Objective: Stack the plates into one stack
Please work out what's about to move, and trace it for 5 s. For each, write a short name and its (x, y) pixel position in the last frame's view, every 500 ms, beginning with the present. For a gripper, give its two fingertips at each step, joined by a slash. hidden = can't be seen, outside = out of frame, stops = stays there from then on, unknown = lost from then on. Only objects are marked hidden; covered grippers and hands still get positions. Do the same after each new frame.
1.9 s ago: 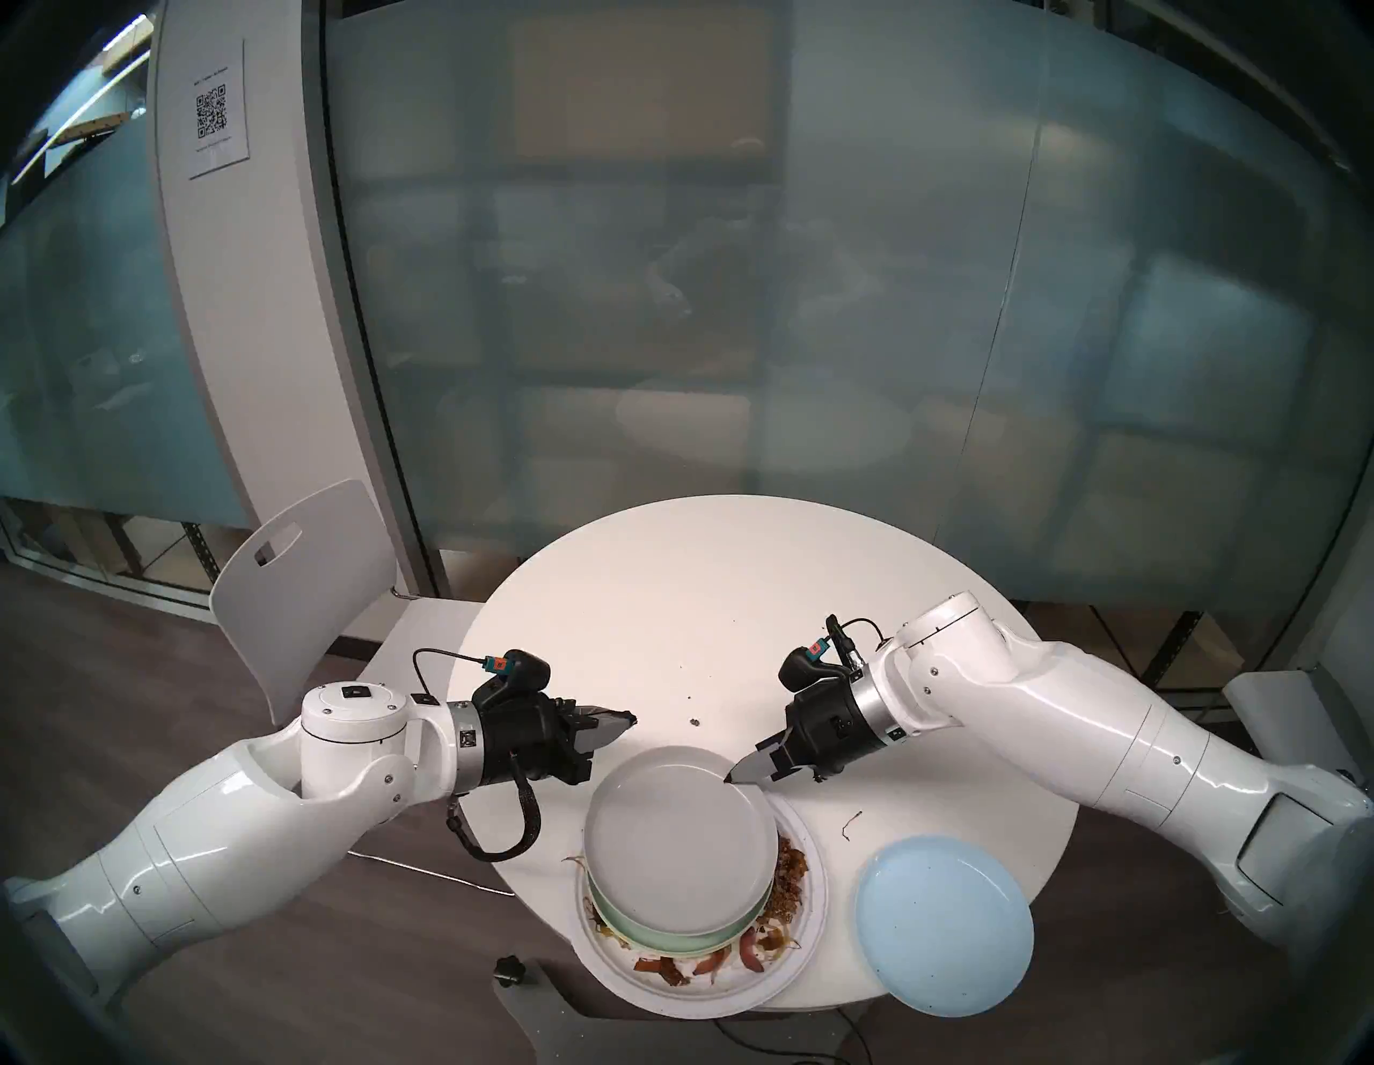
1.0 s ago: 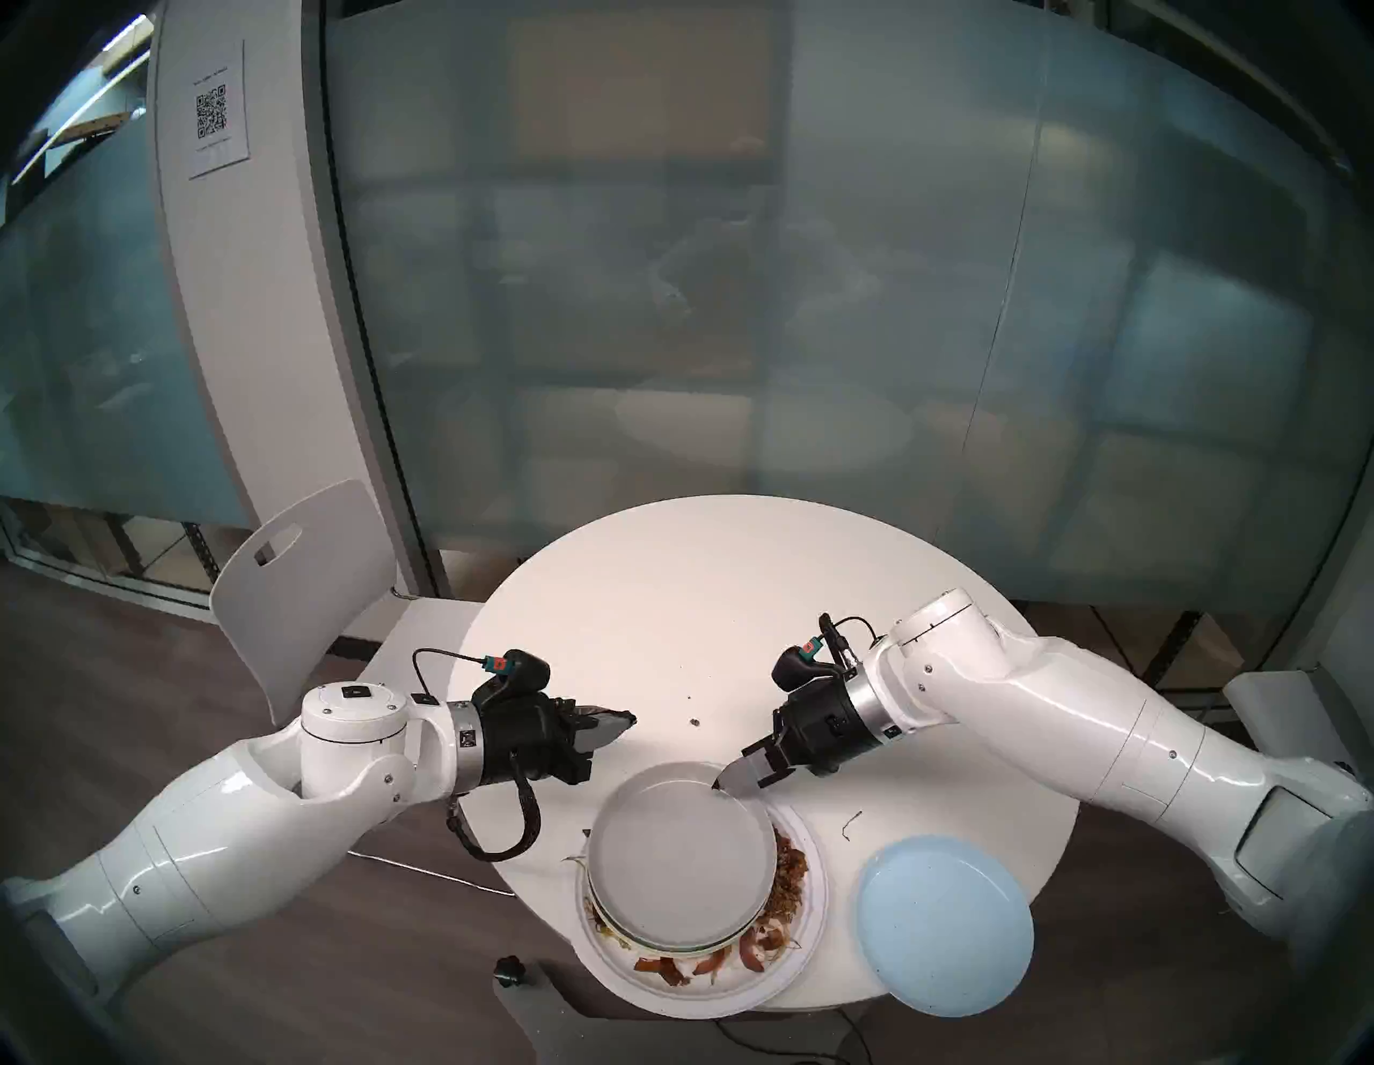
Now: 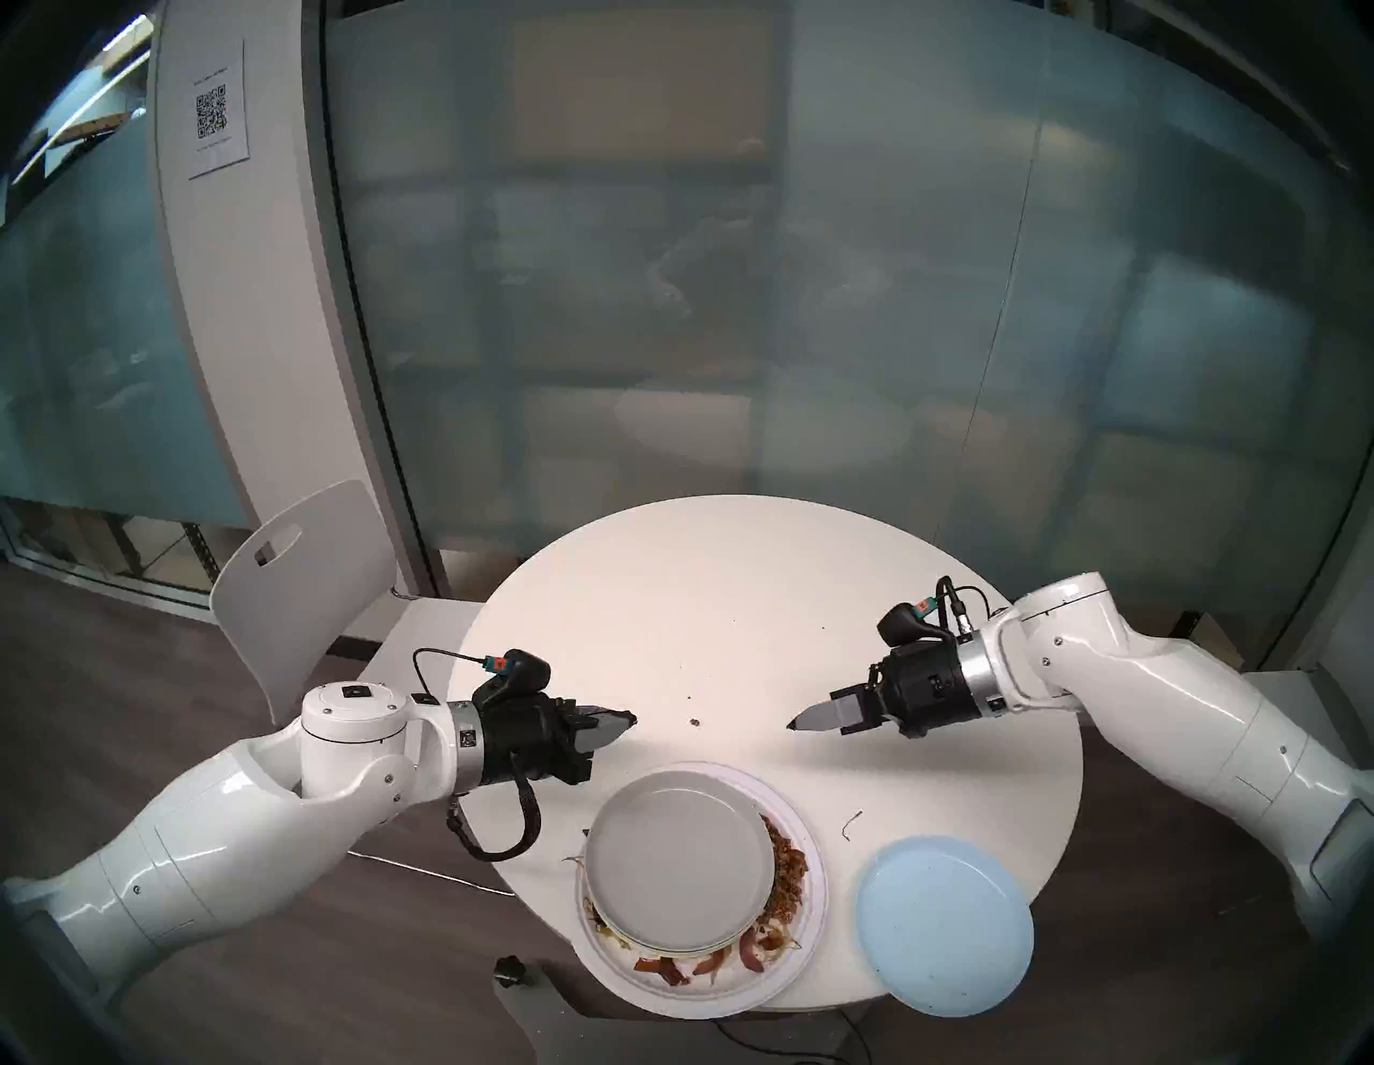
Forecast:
robot's right gripper: (817, 718)/(796, 723) (868, 737)/(849, 740) (892, 725)/(864, 726) (925, 756)/(895, 751) (947, 795)/(917, 789) (968, 809)/(938, 804) (983, 842)/(952, 840) (994, 850)/(963, 851) (1003, 867)/(977, 872) (1007, 880)/(994, 883) (1013, 885)/(1003, 889)

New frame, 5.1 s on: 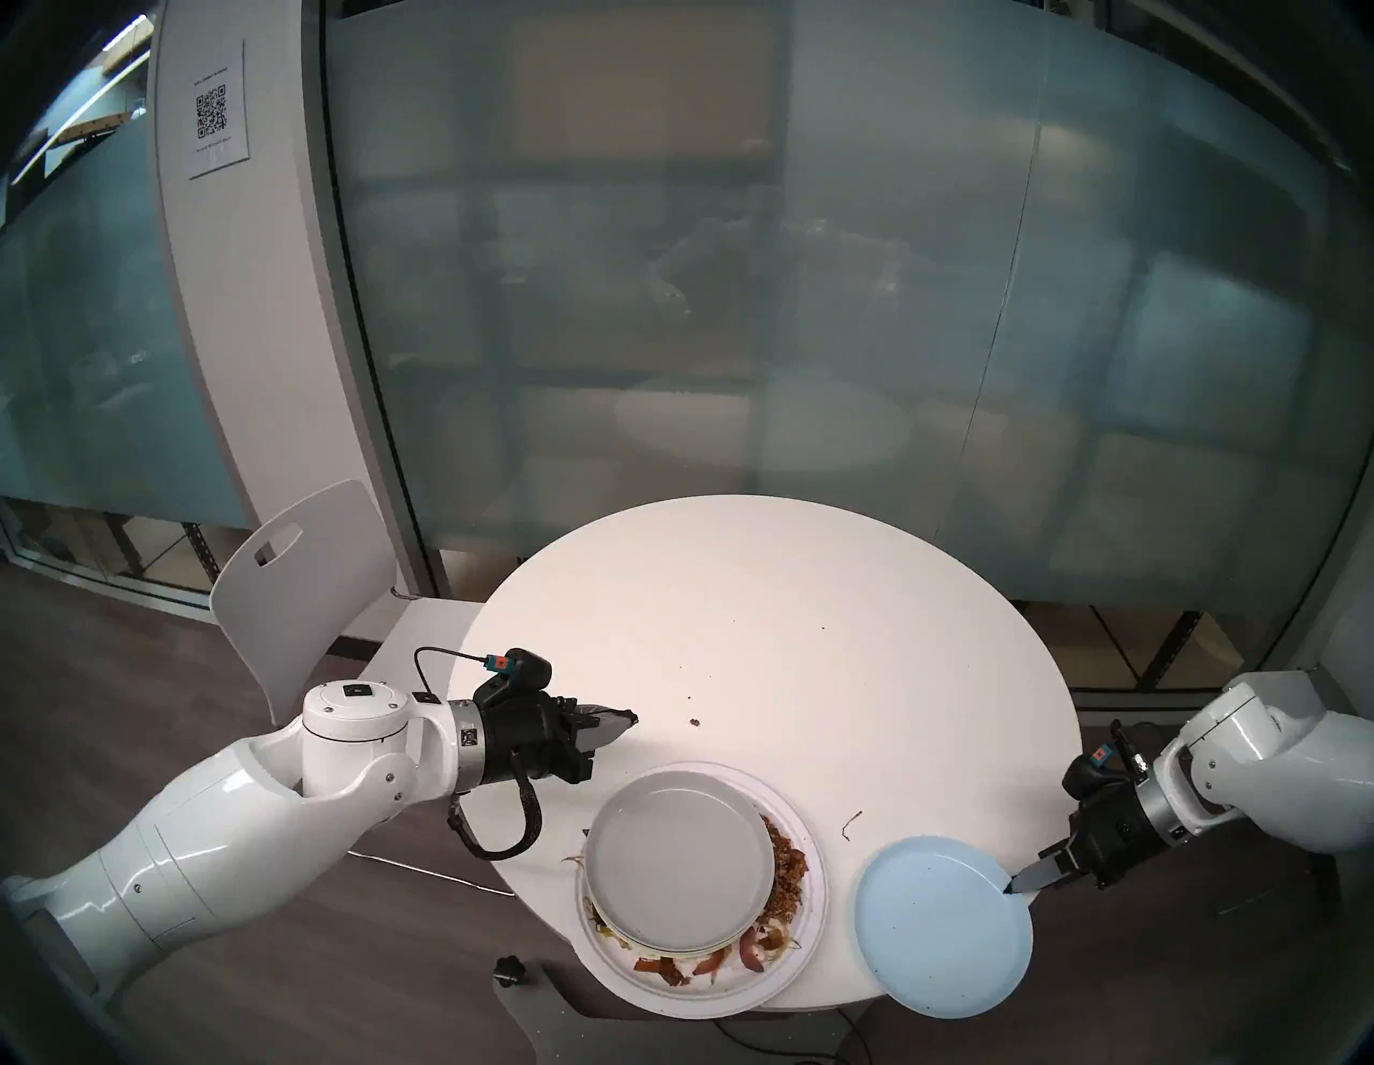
light blue plate: (942, 928) (932, 904) (919, 831) (889, 845) (859, 856) (829, 850) (799, 844) (773, 833) (745, 816) (720, 823) (694, 819)
robot's right gripper: (1013, 886)/(1005, 889) (1002, 863)/(1001, 863) (991, 809)/(990, 809) (977, 790)/(977, 790) (941, 812)/(940, 812) (916, 796)/(915, 796) (881, 794)/(880, 794) (859, 782)/(858, 782) (833, 774)/(832, 774) (805, 784)/(803, 784) (775, 785)/(773, 785)

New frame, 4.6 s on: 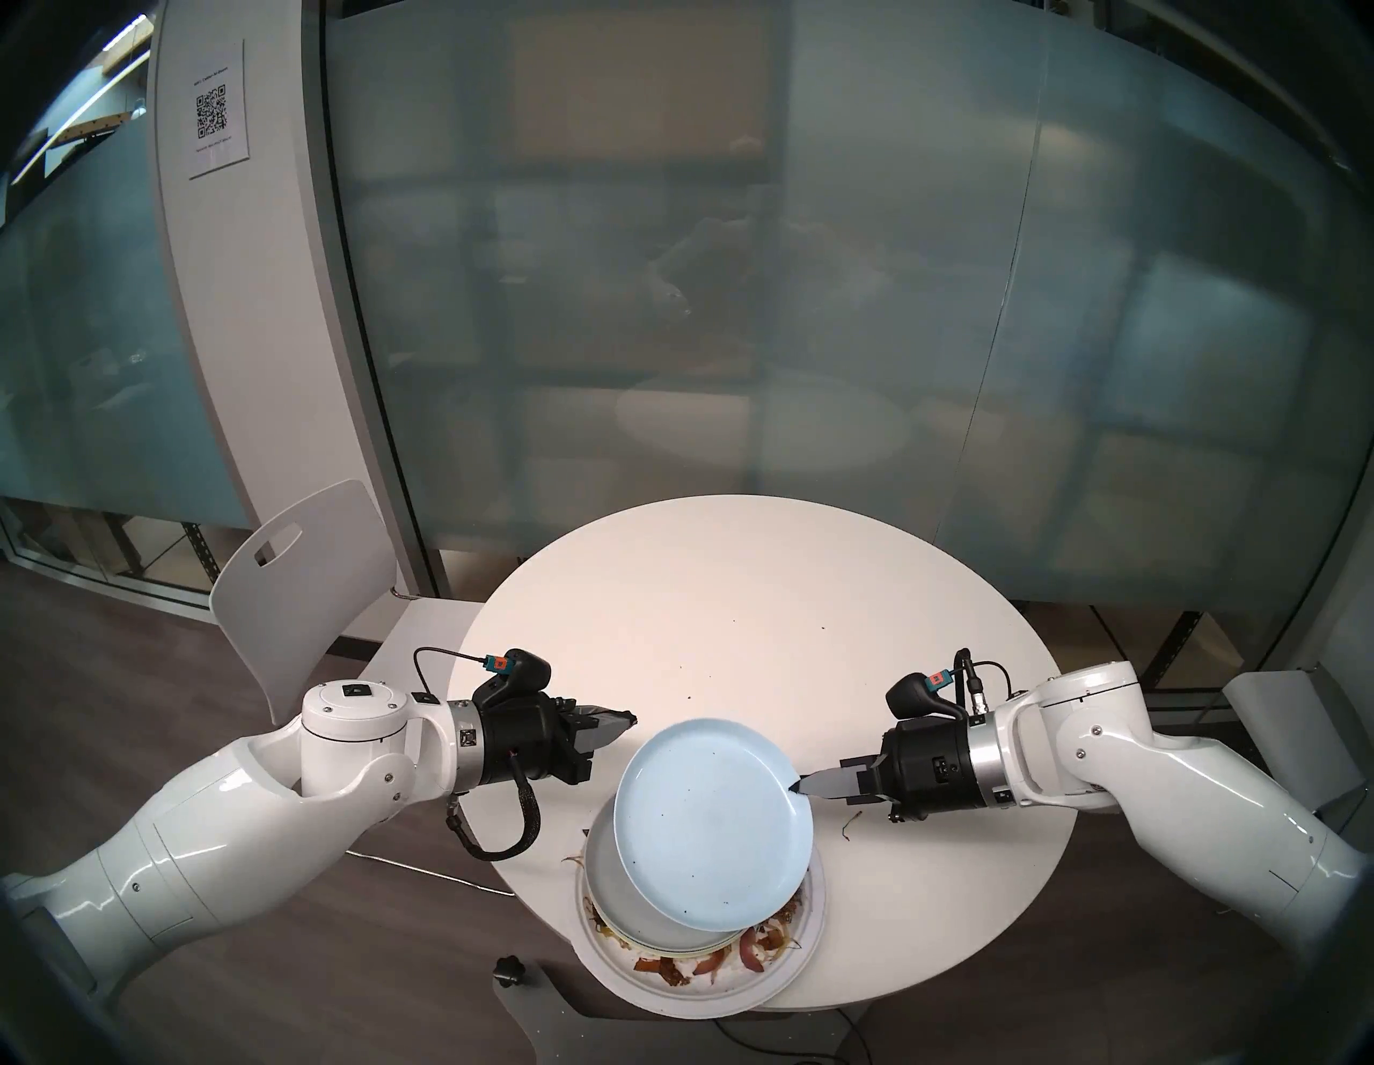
light blue plate: (715, 825) (689, 818) (679, 821) (691, 837) (704, 854) (702, 851) (698, 854) (698, 857) (692, 855) (682, 855) (672, 855)
robot's right gripper: (798, 785)/(797, 786) (768, 781)/(767, 782) (749, 777)/(747, 777) (759, 778)/(757, 779) (773, 801)/(772, 802) (764, 779)/(763, 780) (754, 783)/(753, 784) (753, 782)/(752, 783) (731, 762)/(730, 762) (722, 780)/(721, 780) (720, 775)/(719, 776)

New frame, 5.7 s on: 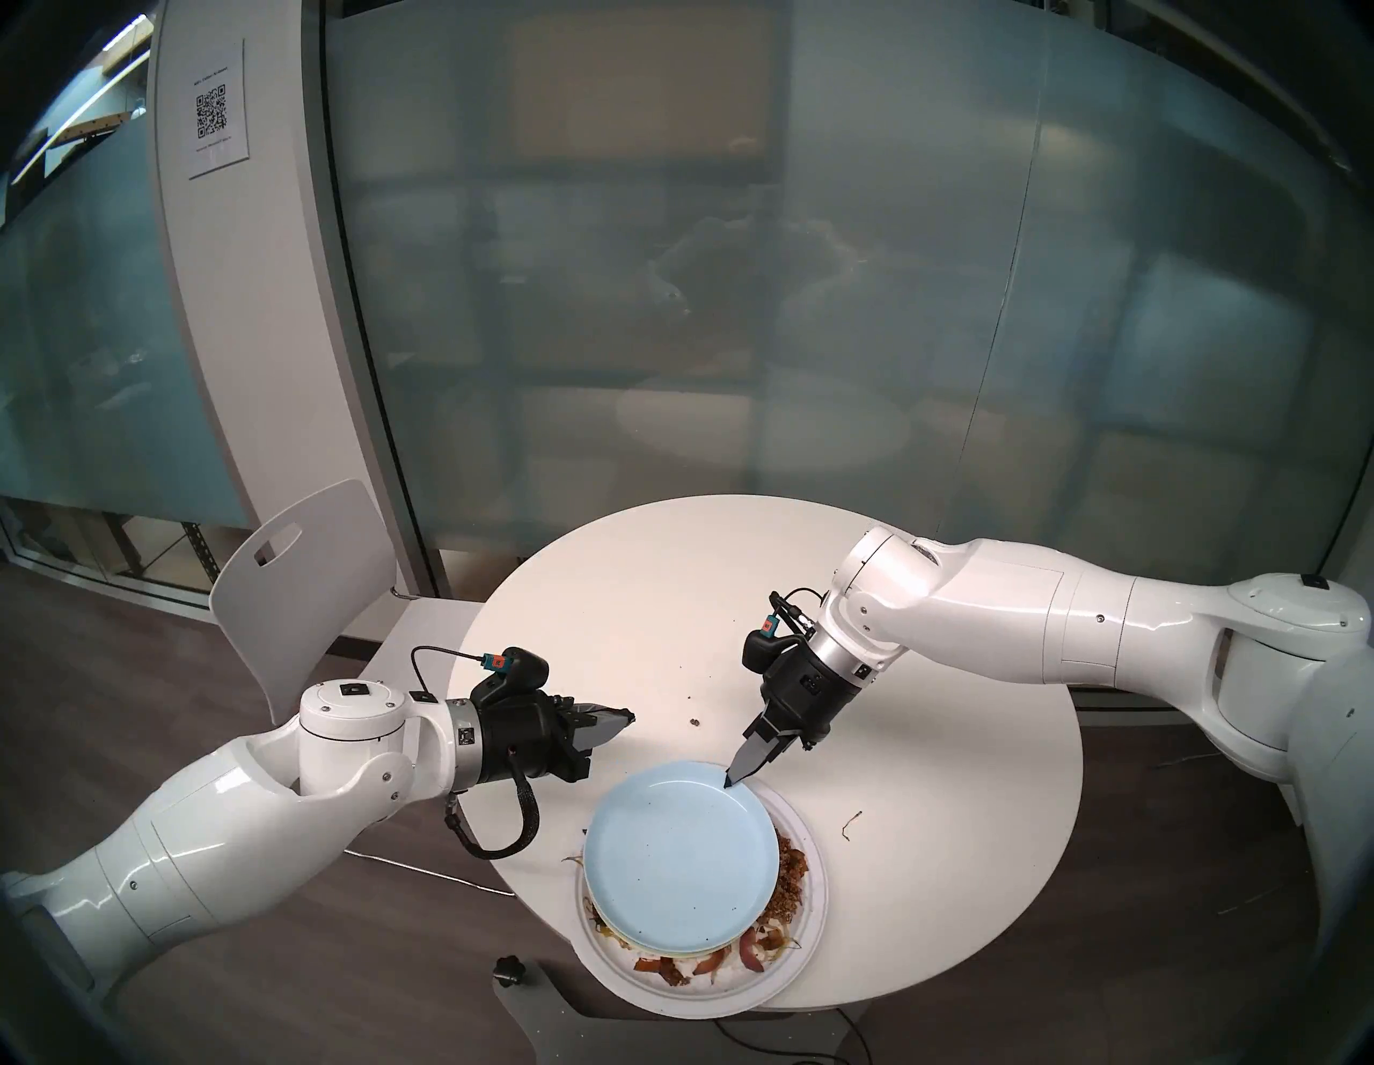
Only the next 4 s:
robot's right gripper: (732, 778)/(731, 779) (729, 774)/(728, 775) (737, 761)/(723, 771) (790, 741)/(763, 754) (853, 700)/(826, 705) (898, 677)/(872, 678) (918, 676)/(892, 678) (927, 675)/(898, 676) (931, 672)/(901, 672)

